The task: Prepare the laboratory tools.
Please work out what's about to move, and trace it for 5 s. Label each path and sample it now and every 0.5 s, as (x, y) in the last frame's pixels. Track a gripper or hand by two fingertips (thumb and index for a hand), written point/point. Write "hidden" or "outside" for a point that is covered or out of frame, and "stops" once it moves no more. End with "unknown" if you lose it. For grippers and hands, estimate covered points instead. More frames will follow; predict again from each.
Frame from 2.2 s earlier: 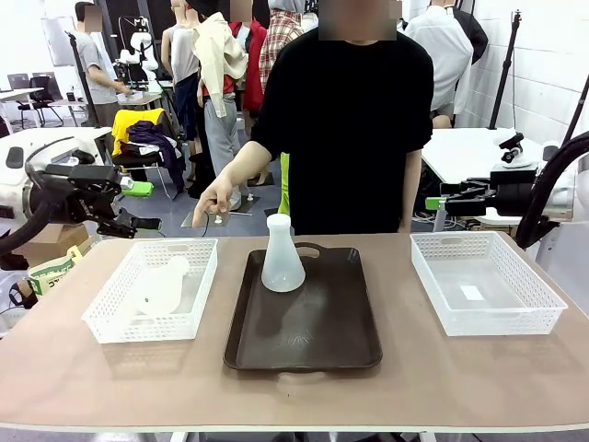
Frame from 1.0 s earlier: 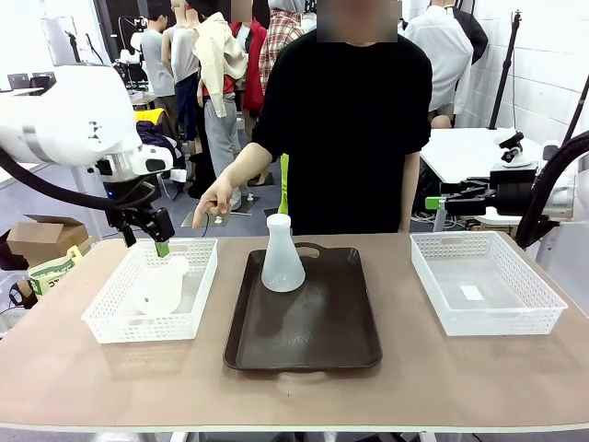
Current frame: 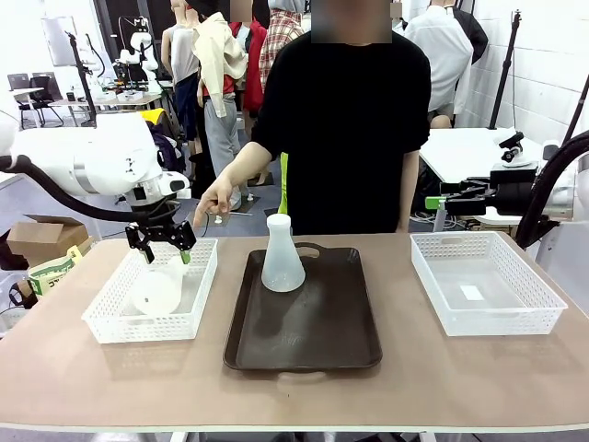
hand on the left: (223, 211)/(195, 227) (223, 211)/(198, 226) (227, 210)/(207, 219) (254, 219)/(241, 219) (273, 235)/(266, 236) outside outside outside outside outside outside
robot's left gripper: (186, 262)/(152, 261) (188, 266)/(156, 264) (190, 270)/(158, 268) (191, 272)/(166, 270) (187, 274)/(170, 273) stops

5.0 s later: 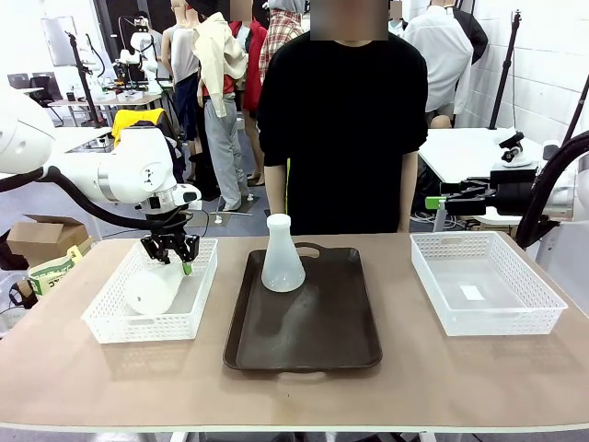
large translucent conical flask: (155, 286) (155, 286) (142, 269) (130, 251) (125, 244) (126, 243) (128, 242) (154, 200) (181, 176) (191, 192) (189, 188)
hand on the right: outside outside outside (351, 188)/(347, 212) (336, 204)/(337, 234) (330, 212)/(331, 244) (330, 213)/(331, 246) (329, 209)/(330, 242) (324, 208)/(325, 241) (323, 212)/(325, 247) (323, 212)/(324, 248)
robot's left gripper: (188, 274)/(171, 273) (188, 273)/(171, 272) (184, 242)/(166, 242) (168, 228)/(151, 227) (168, 224)/(152, 224) (168, 225)/(152, 225) (169, 225)/(153, 224) (195, 180)/(185, 175) (205, 150)/(211, 140) (197, 162)/(214, 154) (197, 160)/(214, 152)

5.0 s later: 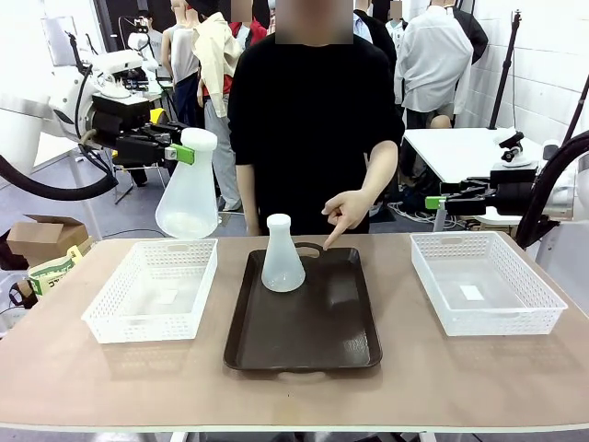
large translucent conical flask: (189, 188) (254, 240) (294, 276) (297, 287) (300, 297) (302, 303) (304, 308) stops
hand on the right: (323, 212)/(324, 248) (341, 199)/(340, 230) (352, 192)/(350, 219) outside outside outside outside outside outside outside outside
robot's left gripper: (197, 160)/(214, 152) (258, 204)/(272, 189) (300, 261)/(313, 244) (300, 273)/(312, 257) (306, 278)/(317, 262) (305, 280)/(318, 264) (290, 289)/(313, 266) (286, 290)/(308, 267) stops

